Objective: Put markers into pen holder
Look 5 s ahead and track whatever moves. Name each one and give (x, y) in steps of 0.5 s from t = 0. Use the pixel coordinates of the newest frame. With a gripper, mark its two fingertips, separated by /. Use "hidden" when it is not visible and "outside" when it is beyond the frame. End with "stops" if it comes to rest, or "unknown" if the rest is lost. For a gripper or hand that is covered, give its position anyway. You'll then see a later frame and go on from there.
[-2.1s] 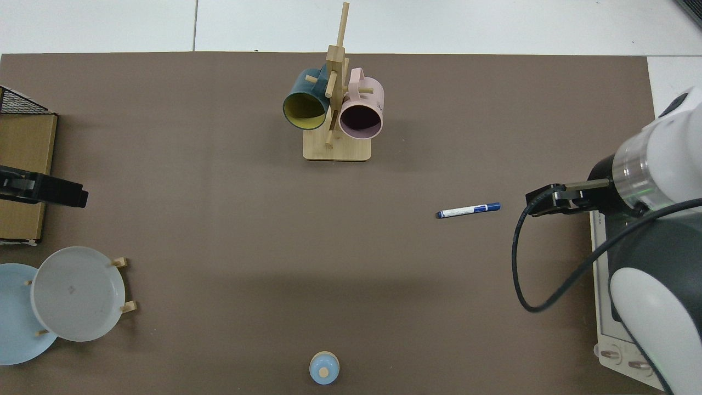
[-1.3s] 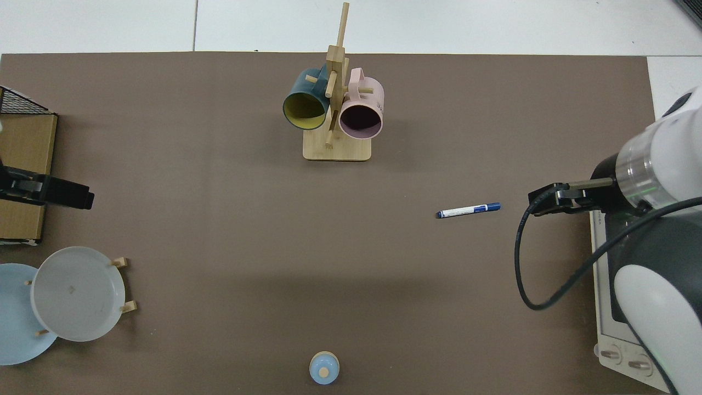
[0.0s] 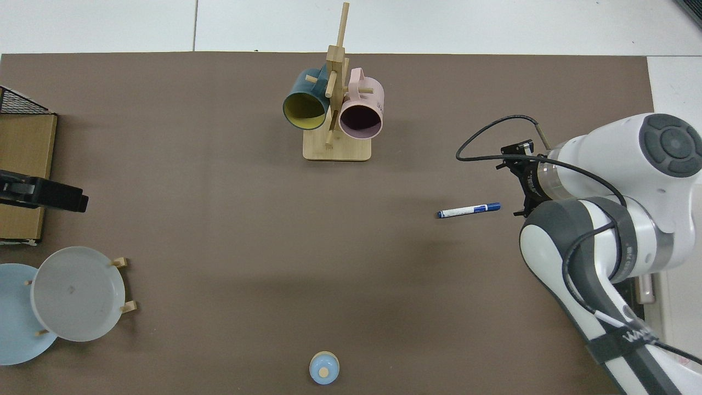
blue and white marker: (469, 210) (469, 210) (469, 210) (469, 210) (469, 210) (469, 210) (469, 208) (468, 205) (482, 198) (483, 202) (412, 228)
left gripper: (87, 204)/(81, 202) (88, 206)/(82, 204) (90, 210)/(84, 208) (87, 213)/(82, 210) (83, 214)/(77, 212) (82, 214)/(76, 212) (83, 215)/(77, 213) (83, 218)/(78, 216) (88, 220)/(82, 217) (92, 224)/(86, 221) (117, 224)/(110, 222)
right gripper: (498, 167)/(514, 214) (491, 174)/(504, 219) (478, 188)/(484, 227) (470, 188)/(478, 227) (460, 188)/(469, 225) (462, 188)/(471, 224) (466, 191)/(472, 219) (468, 199)/(472, 210) (484, 192)/(487, 203) (484, 195)/(487, 207) (415, 221)/(417, 233)

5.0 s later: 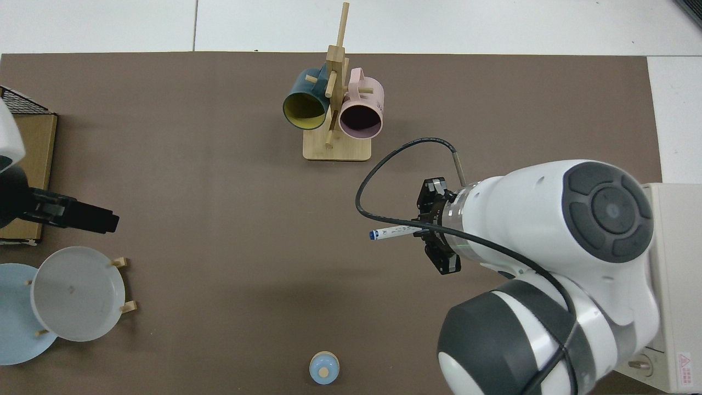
blue and white marker: (410, 228) (378, 235) (350, 242) (346, 246) (337, 251) (340, 243) (341, 238) (340, 236) (340, 236) (335, 236) (323, 229)
left gripper: (117, 224)/(111, 222) (159, 230)/(146, 241) (234, 233)/(209, 170) (292, 249)/(276, 186) (333, 260)/(316, 203) (340, 263)/(322, 211) (342, 261)/(325, 211) (341, 254)/(327, 215) (335, 245)/(328, 226) (329, 242)/(326, 232) (316, 236)/(313, 227)
right gripper: (414, 222)/(416, 234) (384, 228)/(385, 240) (356, 235)/(357, 249) (351, 240)/(352, 253) (342, 245)/(343, 257) (345, 237)/(346, 250) (347, 231)/(348, 245) (346, 229)/(347, 242) (345, 229)/(347, 242) (344, 223)/(350, 249) (356, 208)/(378, 264)

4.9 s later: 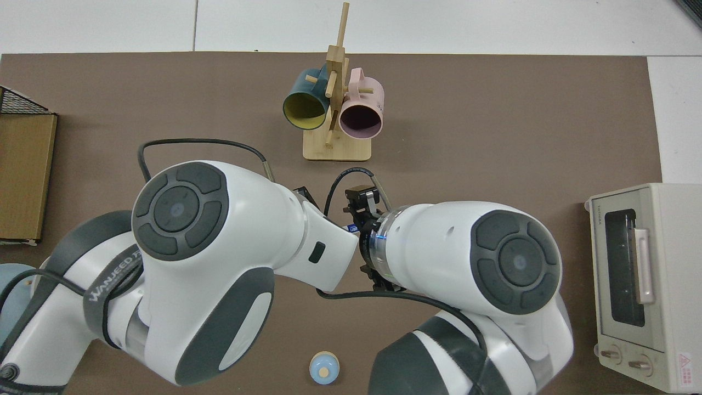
blue and white marker: (325, 236) (318, 211) (201, 179) (159, 171) (58, 171) (0, 165) hidden hidden hidden hidden hidden
left gripper: (322, 241)/(319, 232) (299, 223)/(295, 213) (186, 193)/(180, 184) (142, 189)/(133, 180) (53, 191)/(44, 180) outside outside outside outside outside outside
right gripper: (343, 210)/(359, 267) (392, 204)/(428, 257) (489, 203)/(496, 213) (508, 197)/(513, 207) (523, 178)/(528, 191) (532, 177)/(536, 191) stops

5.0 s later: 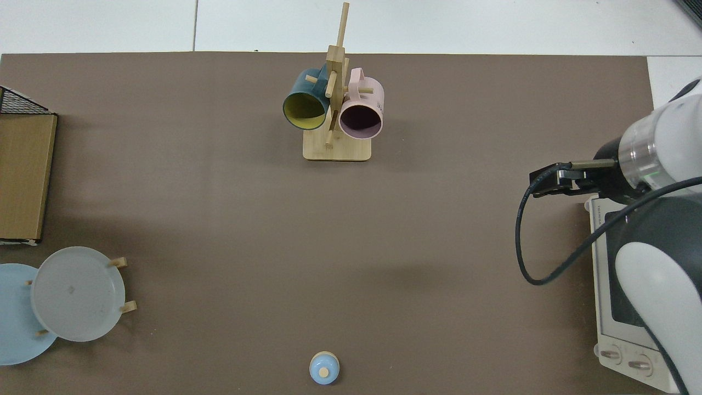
left gripper: outside outside outside outside outside outside outside outside (40, 206)/(31, 212) (63, 212)/(54, 216) (81, 212)/(73, 213)

